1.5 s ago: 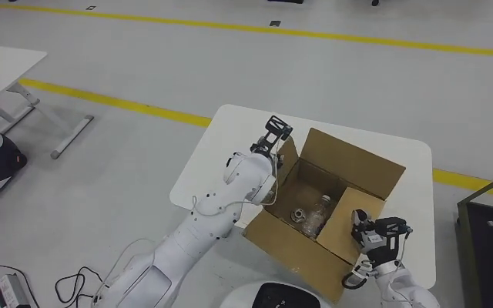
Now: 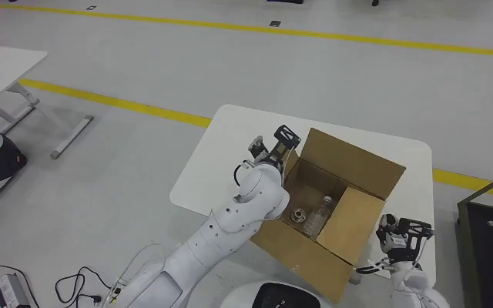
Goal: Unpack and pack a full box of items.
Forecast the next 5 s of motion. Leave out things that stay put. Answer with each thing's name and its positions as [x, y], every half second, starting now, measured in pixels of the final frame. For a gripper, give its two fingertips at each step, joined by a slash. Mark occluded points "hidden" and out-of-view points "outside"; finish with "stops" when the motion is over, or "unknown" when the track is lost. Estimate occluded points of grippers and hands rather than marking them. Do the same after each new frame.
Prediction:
brown cardboard box: [322, 209] [315, 205] [309, 201] [309, 201] [309, 201] [309, 201] [309, 201] [309, 201] [310, 202] stops
clear plastic bottle: [317, 217] [309, 213] [301, 209] stops
round metal flange: [298, 216] hidden hidden hidden [283, 210] [283, 210] [283, 210] [283, 210] [285, 211] [285, 212] hidden
robot's left gripper: [254, 138]/[285, 165] [262, 138]/[296, 167] [281, 162]/[314, 194] [297, 174]/[326, 210] [315, 189]/[349, 194] [318, 194]/[348, 187] [306, 201]/[339, 197] [317, 203]/[346, 190] [324, 204]/[349, 184] [350, 207]/[381, 190] [370, 221]/[410, 213]
robot's right gripper: [382, 214]/[382, 215] [362, 197]/[363, 197] [360, 193]/[360, 193] [404, 226]/[405, 227] [417, 228]/[418, 228] [407, 228]/[407, 228] [400, 228]/[401, 228] [368, 227]/[368, 227] [352, 220]/[353, 220] [412, 231]/[412, 231] [430, 239]/[450, 247]

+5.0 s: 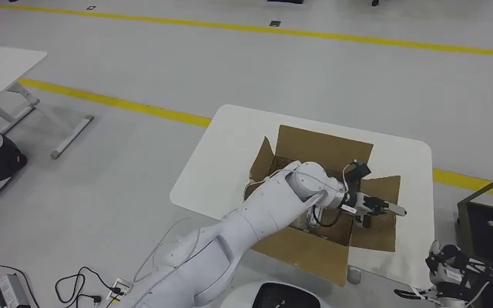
robot's left gripper: [370, 221]/[410, 213] [364, 221]/[406, 216] [355, 189]/[392, 179] [314, 168]/[342, 150] [314, 175]/[345, 162] [315, 176]/[345, 162] [314, 175]/[345, 162] [298, 184]/[336, 180] [297, 184]/[335, 180] [291, 189]/[330, 186] [289, 189]/[328, 186]
robot's right gripper: [430, 239]/[450, 247] [437, 239]/[477, 258] [430, 230]/[460, 240] [386, 220]/[423, 218] [371, 220]/[392, 220] [381, 226]/[382, 226] [379, 220]/[379, 220] [380, 215]/[401, 219] [416, 221]/[471, 231] [441, 222]/[442, 222] [441, 222]/[442, 222]

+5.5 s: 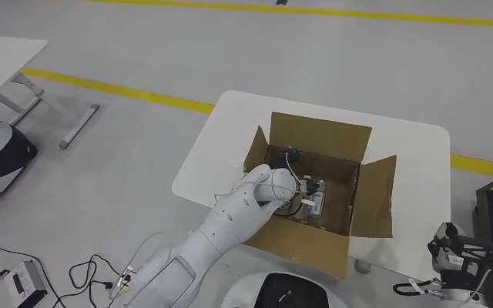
robot's left gripper: [289, 190]/[328, 186] [282, 188]/[322, 193] [283, 187]/[322, 194] [284, 187]/[320, 193] [288, 187]/[323, 193] [287, 185]/[327, 193] [291, 192]/[310, 197] [286, 191]/[318, 201] [290, 191]/[315, 199] [298, 187]/[316, 192] [302, 182]/[322, 186]
robot's right gripper: [441, 222]/[442, 222] [441, 222]/[442, 222] [441, 222]/[442, 222] [441, 222]/[442, 222] [441, 222]/[442, 222] [441, 222]/[442, 222] [441, 222]/[442, 222] [441, 222]/[442, 222] [441, 222]/[442, 222] [441, 222]/[442, 222] [412, 219]/[463, 227]

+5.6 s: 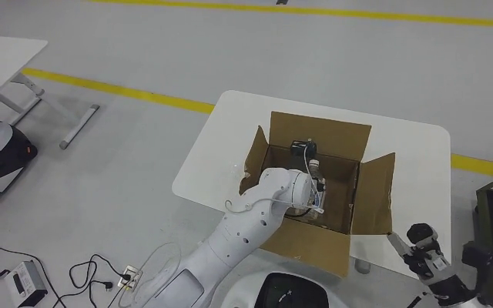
brown cardboard box: [314, 190] [315, 190] [316, 189] [320, 188] [338, 186] [345, 186] [348, 186] [351, 186] stops
clear plastic bottle: [311, 190] [311, 190] [311, 190] [315, 187] [327, 168] [325, 162] [299, 161] [273, 161] [255, 168] [250, 175] [246, 179]
small white spray bottle: [320, 198] [318, 197] [317, 197] hidden hidden [325, 190] [327, 190] stops
robot's left gripper: [302, 181]/[323, 185] [302, 181]/[323, 185] [302, 181]/[323, 185] [306, 178]/[327, 182] [318, 157]/[342, 162] [316, 150]/[341, 155] [314, 148]/[338, 154] [270, 146]/[292, 151] [245, 163]/[265, 170] [244, 165]/[263, 172] [234, 172]/[249, 183]
robot's right gripper: [386, 237]/[415, 226] [370, 217]/[374, 217] [372, 216]/[373, 216] [386, 209]/[386, 209] [407, 203]/[407, 203] [415, 204]/[415, 204] [426, 205]/[426, 206] [426, 207]/[426, 207] stops

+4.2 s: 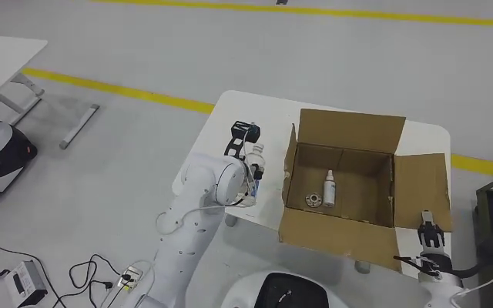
clear plastic bottle: [250, 173] [250, 176] [244, 181] [239, 186] [238, 187] [238, 187] [238, 187] [238, 187] [237, 187] stops
robot's left gripper: [243, 164]/[263, 171] [243, 167]/[261, 176] [234, 177]/[249, 186] [234, 176]/[249, 184] [232, 178]/[247, 185] [230, 176]/[250, 188] [226, 162]/[260, 180] [235, 132]/[279, 153] [261, 115]/[310, 140] [304, 120]/[357, 152] [303, 120]/[357, 152]
robot's right gripper: [425, 209]/[425, 210] [425, 209]/[425, 210] [425, 209]/[425, 210] [425, 209]/[425, 210] [425, 209]/[425, 210] [425, 209]/[425, 210] [425, 209]/[425, 210] [424, 203]/[427, 220] [476, 212]/[475, 235] outside outside

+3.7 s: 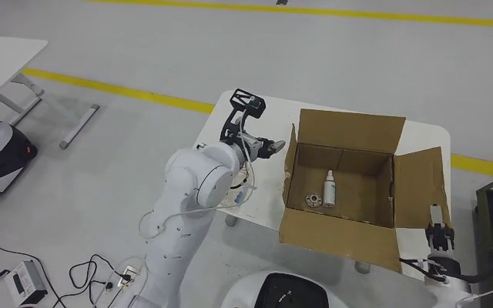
brown cardboard box: [352, 186] [352, 185] [351, 184] [351, 182] [350, 181] [350, 180] [350, 178] [349, 177] stops
clear plastic bottle: [238, 187] [236, 186] [235, 185] [233, 185] [231, 184] [229, 183] [228, 182] [226, 181] stops
round metal flange: [313, 200] [313, 199] [312, 198] [311, 197] [310, 196] [310, 195] [309, 194] [308, 193] [307, 192] hidden hidden
robot's left gripper: [241, 123]/[287, 146] [285, 116]/[338, 145] [303, 120]/[357, 152] [303, 120]/[357, 152] [303, 120]/[357, 152] [303, 120]/[357, 152] [303, 120]/[357, 152] [324, 147]/[375, 172] [308, 164]/[353, 182] [309, 165]/[354, 183] [314, 163]/[358, 181]
robot's right gripper: [434, 204]/[438, 227] outside outside outside outside outside stops

